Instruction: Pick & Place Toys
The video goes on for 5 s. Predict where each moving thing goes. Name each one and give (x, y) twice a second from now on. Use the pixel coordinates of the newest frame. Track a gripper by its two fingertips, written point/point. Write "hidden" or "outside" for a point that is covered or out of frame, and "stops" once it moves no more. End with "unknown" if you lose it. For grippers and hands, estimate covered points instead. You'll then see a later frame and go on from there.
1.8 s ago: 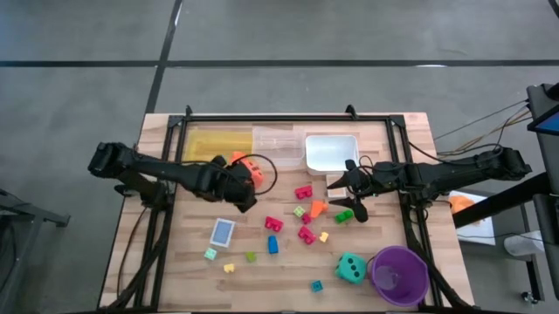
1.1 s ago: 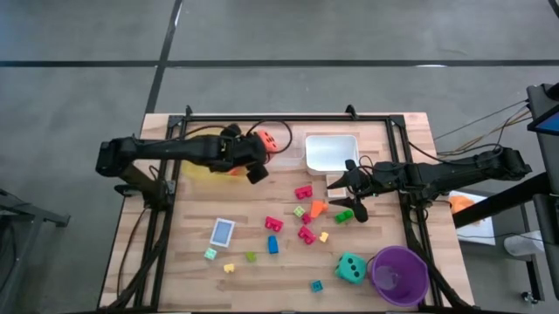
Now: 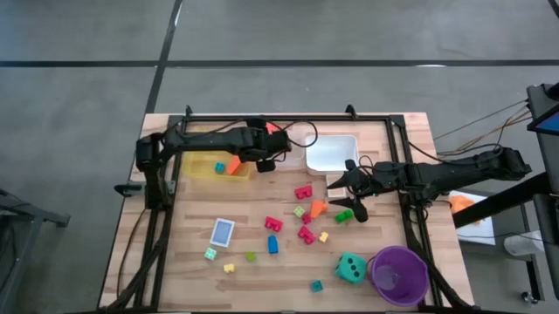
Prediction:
large orange die: (273, 136) (272, 140) (270, 145) (265, 147) (264, 155) stops
robot's left gripper: (264, 135)/(266, 143) (263, 137)/(264, 145) (263, 140)/(263, 147) (259, 142)/(260, 148) (258, 151)/(259, 155) (260, 151)/(260, 153) (260, 154)/(260, 155) (261, 150)/(262, 153) (262, 147)/(263, 151) stops

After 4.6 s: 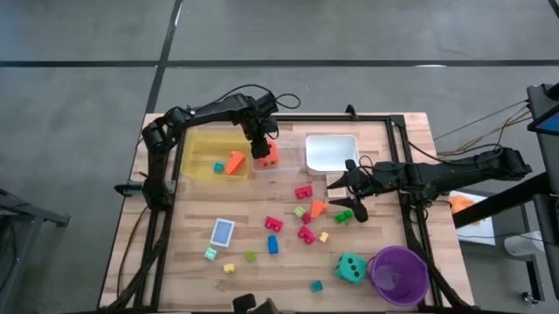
robot's left gripper: (261, 145)/(262, 149) (261, 143)/(263, 150) (261, 142)/(263, 149) (259, 140)/(263, 151) (258, 133)/(262, 147) (245, 151)/(248, 167) (237, 191)/(241, 201) (210, 205)/(218, 210) (199, 207)/(211, 216) (215, 215)/(233, 227) (216, 219)/(235, 229)

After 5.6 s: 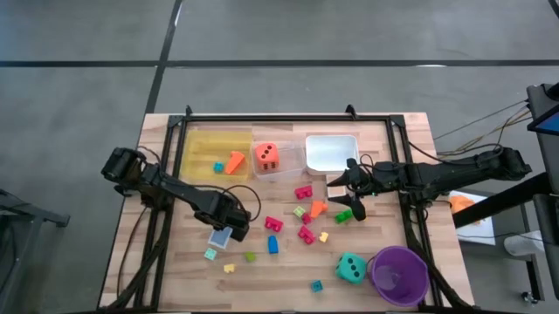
blue playing card box: (221, 235) (221, 236) (220, 236) (227, 232) (249, 208) (275, 175) (280, 160) stops
robot's left gripper: (216, 223)/(234, 233) (215, 225)/(228, 233) (215, 225)/(229, 233) (224, 226)/(237, 235) (251, 189)/(262, 196) (276, 160)/(282, 170) (279, 147)/(282, 154) (280, 147)/(281, 155) (280, 147)/(281, 155) stops
robot's right gripper: (327, 199)/(326, 187) (327, 199)/(326, 187) (327, 199)/(326, 187) (325, 197)/(324, 184) (320, 195)/(320, 184) (309, 199)/(313, 183) (288, 186)/(298, 174) (276, 184)/(287, 173) (280, 184)/(292, 173) (280, 171)/(289, 164) (284, 169)/(287, 166)

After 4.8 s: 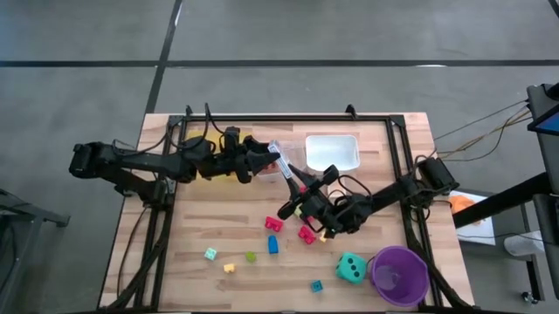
blue playing card box: (279, 160) (281, 165) (293, 163) (318, 147) (331, 135) (330, 129) (332, 133) (332, 141) (331, 147) stops
robot's left gripper: (281, 150)/(280, 158) (283, 156)/(280, 168) (271, 156)/(270, 170) (262, 169)/(263, 185) (257, 187)/(258, 206) (246, 175)/(254, 194) (242, 176)/(250, 196) (238, 175)/(246, 195) stops
robot's right gripper: (283, 168)/(286, 166) (286, 172)/(289, 169) (298, 169)/(301, 167) (314, 158)/(318, 155) (332, 142)/(334, 139) (330, 135)/(332, 133) (335, 134)/(337, 134) (331, 142)/(334, 142) (325, 151)/(327, 150) (316, 149)/(318, 149) (316, 153)/(318, 152)

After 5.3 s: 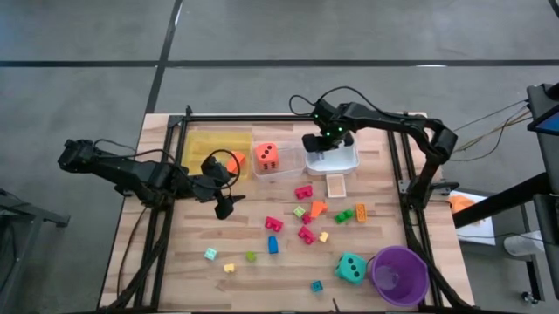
robot's right gripper: (318, 152)/(320, 151) (318, 151)/(320, 151) (333, 145)/(336, 144) (335, 147)/(337, 145) (336, 150)/(338, 149) (340, 152)/(343, 151) (335, 152)/(337, 150) (331, 153)/(333, 151) (326, 157)/(335, 151) stops

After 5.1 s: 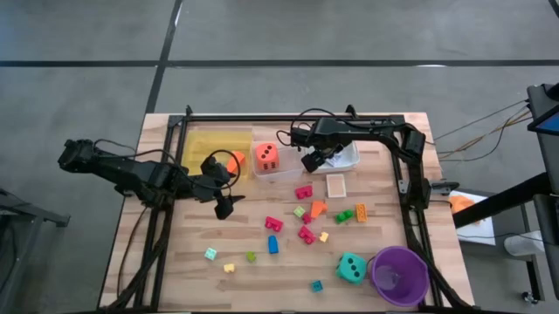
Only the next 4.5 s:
robot's right gripper: (324, 159)/(332, 153) (328, 154)/(329, 154) (333, 161)/(333, 161) (339, 182)/(345, 177) (334, 191)/(348, 181) (325, 192)/(340, 186) (328, 189)/(343, 185) (327, 185)/(342, 182) (326, 184)/(341, 181) (321, 185)/(336, 180)

